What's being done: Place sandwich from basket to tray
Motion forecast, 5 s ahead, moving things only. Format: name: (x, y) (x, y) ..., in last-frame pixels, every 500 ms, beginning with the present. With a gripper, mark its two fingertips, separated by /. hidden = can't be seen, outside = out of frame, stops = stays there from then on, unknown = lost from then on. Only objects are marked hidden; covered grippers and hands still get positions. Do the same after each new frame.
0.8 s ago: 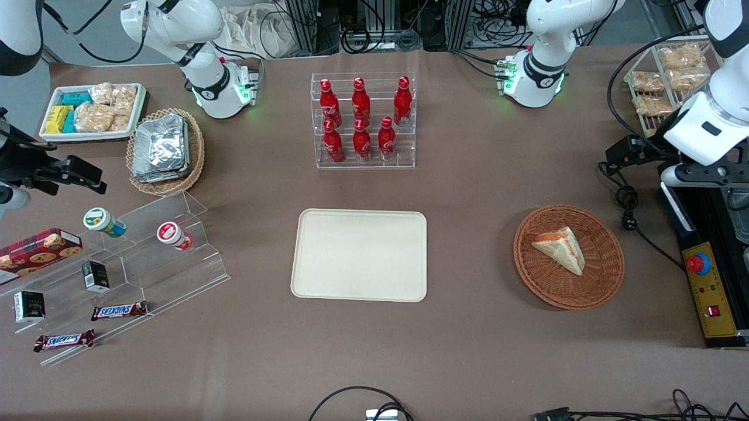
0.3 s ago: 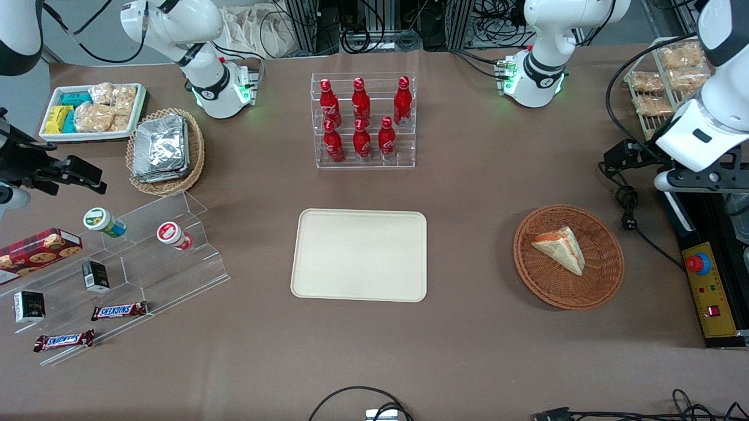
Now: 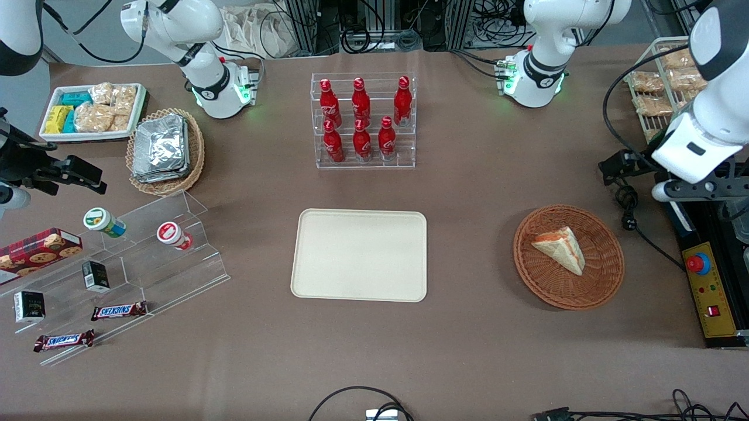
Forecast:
triangular sandwich: (562, 249) (562, 249) (562, 249) (562, 249) (562, 249) (562, 249) (561, 250) (566, 248) (580, 234) (570, 215) (512, 212)
gripper: (607, 181)/(654, 179) (571, 227)/(606, 215) (538, 243)/(565, 226) (539, 245)/(565, 227) (543, 244)/(569, 225) (549, 246)/(575, 227) (553, 250)/(573, 234) (557, 249)/(566, 242) (588, 227)/(595, 224) (577, 190)/(586, 188) (508, 182)/(517, 183)

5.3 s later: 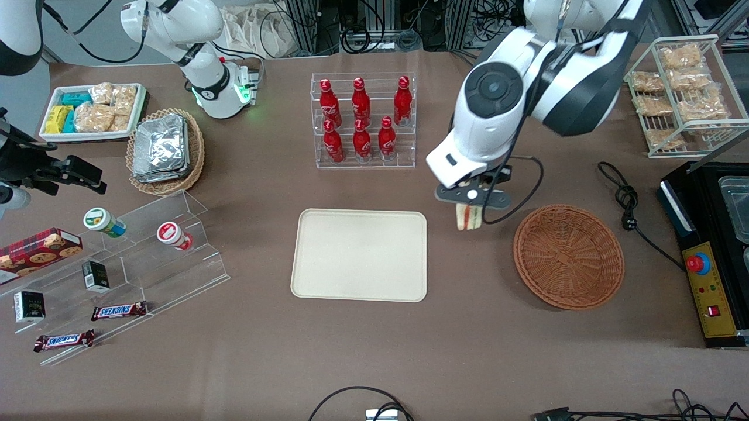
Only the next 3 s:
triangular sandwich: (469, 212) (448, 227) (426, 242) (409, 255) stops
gripper: (468, 184)/(476, 185) (429, 210)/(436, 211) (413, 232)/(419, 233) (411, 241)/(418, 243) (403, 243)/(430, 246) (409, 245)/(443, 244) (474, 238)/(515, 236)

